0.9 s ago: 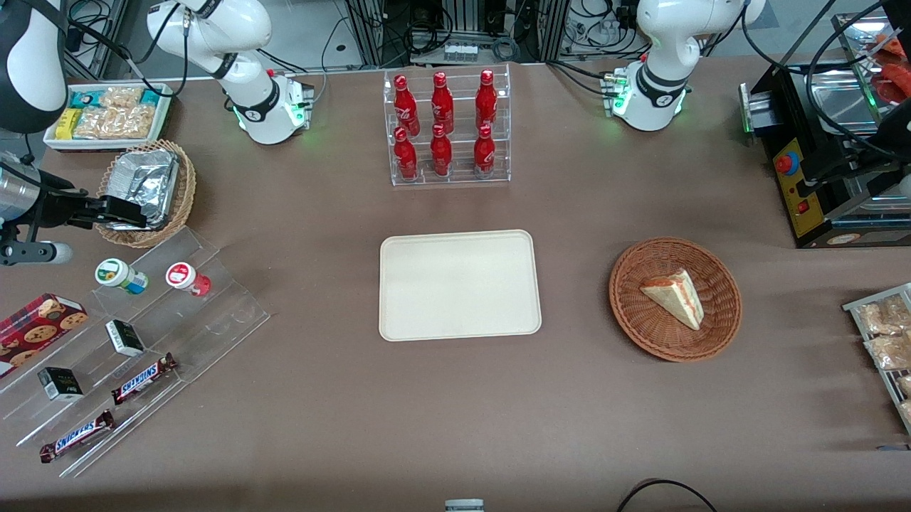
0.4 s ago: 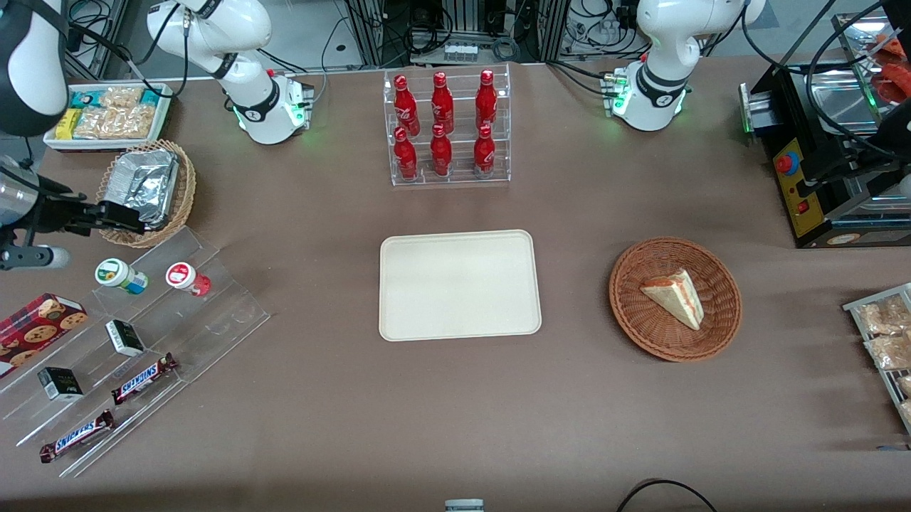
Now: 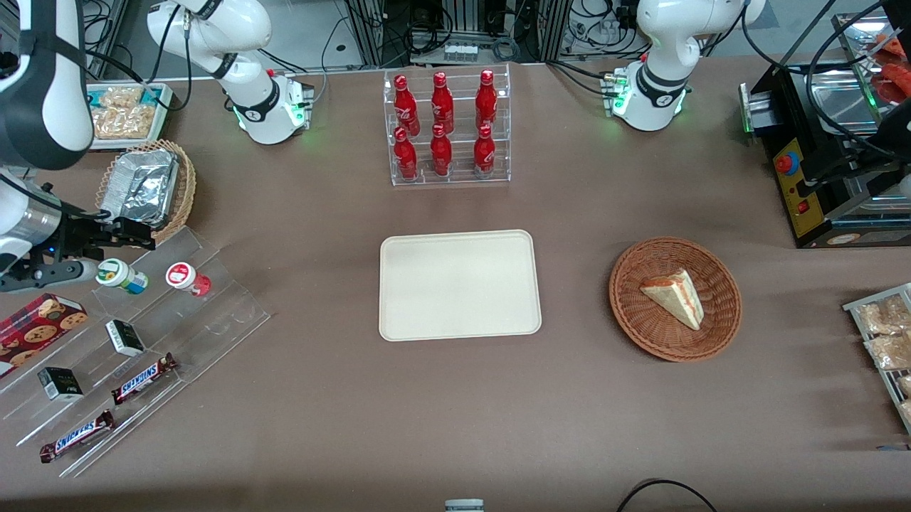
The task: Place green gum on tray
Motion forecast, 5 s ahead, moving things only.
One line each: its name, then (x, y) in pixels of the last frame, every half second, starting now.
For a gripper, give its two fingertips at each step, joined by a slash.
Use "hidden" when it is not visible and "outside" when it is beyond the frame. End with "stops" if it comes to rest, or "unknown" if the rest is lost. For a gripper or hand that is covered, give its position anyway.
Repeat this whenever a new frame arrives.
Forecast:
green gum bottle: (121, 276) (121, 276) (121, 276) (121, 276) (121, 276) (121, 276) (121, 276) (112, 276) (196, 284) (295, 287) hidden
black robot gripper: (151, 232)/(152, 246) (130, 240)/(123, 259) (123, 251)/(109, 270) (123, 252)/(109, 271) (125, 253)/(109, 271) (127, 255)/(111, 273) (129, 260)/(114, 279) (121, 262)/(107, 280) (206, 267)/(190, 290) (310, 269)/(298, 294) (388, 272)/(376, 294)

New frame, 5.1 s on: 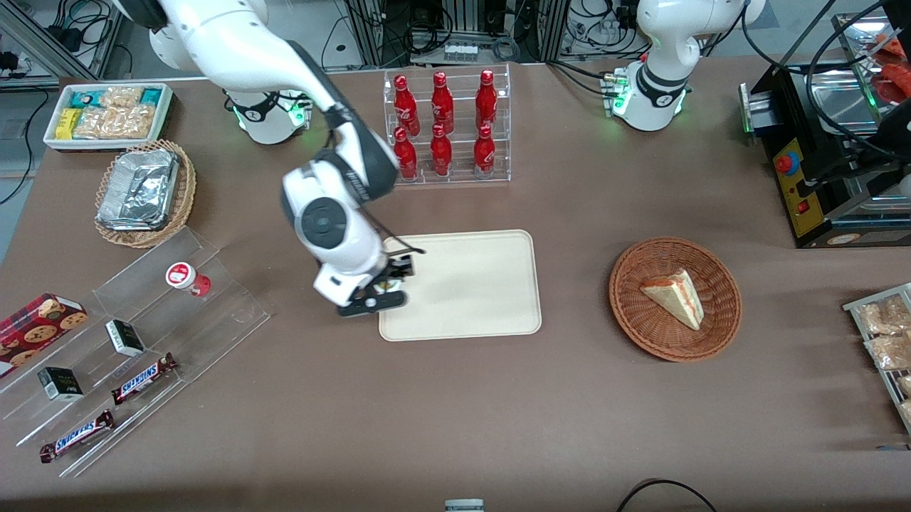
black robot gripper: (403, 273)/(391, 294) (420, 274)/(406, 292) (438, 275)/(420, 290) (456, 276)/(435, 287) (459, 275)/(435, 288) (463, 273)/(433, 288) (463, 264)/(434, 282) (429, 252)/(401, 272) (356, 247)/(335, 266) (270, 247)/(261, 263) (184, 246)/(186, 259)

